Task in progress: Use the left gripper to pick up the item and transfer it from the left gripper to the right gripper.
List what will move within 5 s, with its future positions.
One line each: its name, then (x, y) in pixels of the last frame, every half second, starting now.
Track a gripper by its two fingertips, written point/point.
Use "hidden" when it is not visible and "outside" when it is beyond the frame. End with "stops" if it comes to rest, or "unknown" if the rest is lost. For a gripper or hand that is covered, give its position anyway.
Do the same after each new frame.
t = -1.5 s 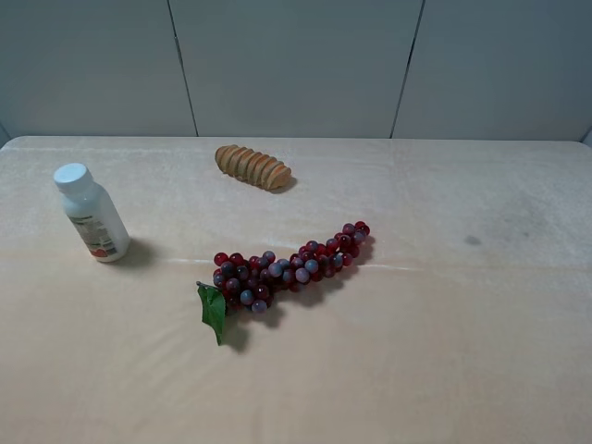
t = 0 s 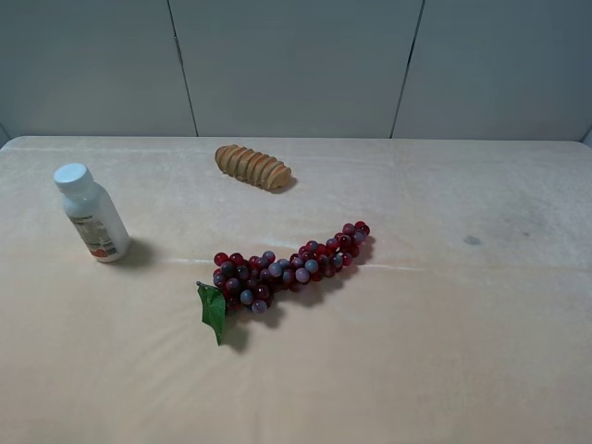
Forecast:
white plastic bottle: (93, 215) (93, 215) (93, 215) (93, 215) (95, 216) (94, 213) (102, 192) (130, 167) (213, 176) (296, 185) (341, 198)
left gripper: outside outside (19, 198)/(105, 195) (47, 210)/(126, 205) (71, 220)/(130, 214) (73, 217)/(114, 213) (81, 194)/(122, 189) (110, 167)/(149, 157) (193, 179)/(228, 162) (276, 190)/(307, 167) (320, 203)/(348, 180)

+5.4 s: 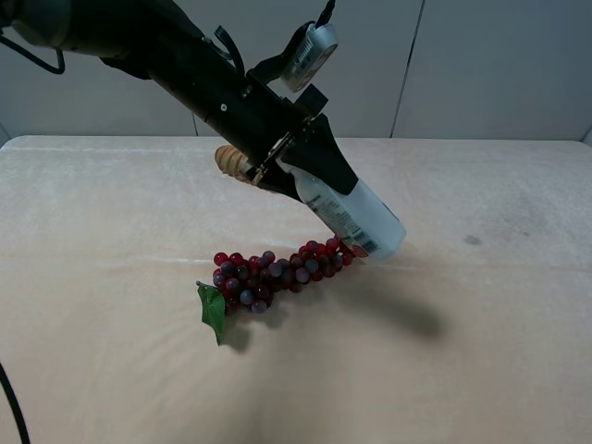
white plastic bottle: (345, 206) (345, 203) (344, 200) (344, 197) (353, 182) stops
left gripper: (325, 208)/(352, 189) (324, 206)/(354, 187) (324, 204)/(355, 185) (324, 202)/(357, 183) (337, 190)/(369, 166) (332, 193)/(366, 172) (333, 189)/(375, 158) (331, 187)/(383, 149) (329, 187)/(385, 148) (314, 179)/(364, 136) (282, 147)/(326, 99)

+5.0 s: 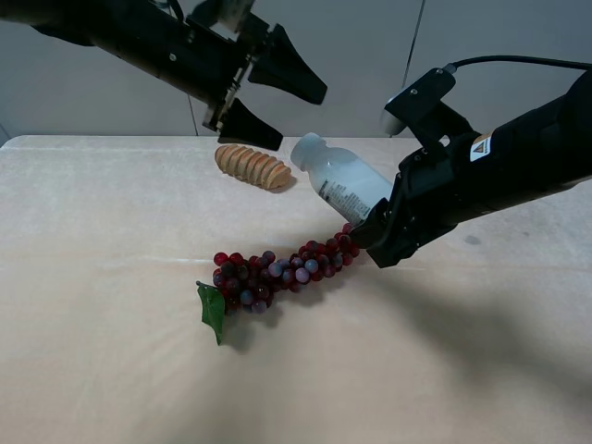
white plastic bottle: (352, 185) (352, 185) (352, 184) (352, 184) (352, 184) (352, 183) (353, 182) (396, 153) (463, 155) (483, 179) (479, 200)
left gripper: (279, 144)/(323, 96) (128, 61)/(184, 24) outside outside outside outside outside outside outside outside outside
right gripper: (352, 235)/(372, 203) (352, 235)/(371, 203) (352, 234)/(371, 202) (352, 234)/(371, 202) (351, 234)/(371, 202) (351, 233)/(371, 201) (350, 231)/(370, 199) (385, 194)/(404, 165) (442, 180)/(456, 155) (457, 195)/(467, 172) (453, 213)/(460, 188)

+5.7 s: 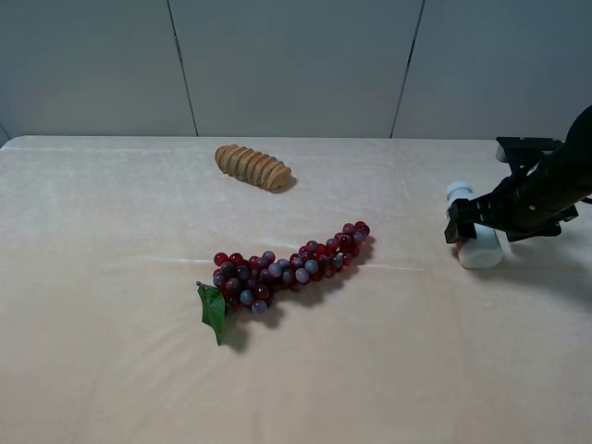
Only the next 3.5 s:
right gripper: (448, 237)/(451, 210) (485, 224)/(487, 204) (523, 211)/(524, 199) outside outside outside outside outside

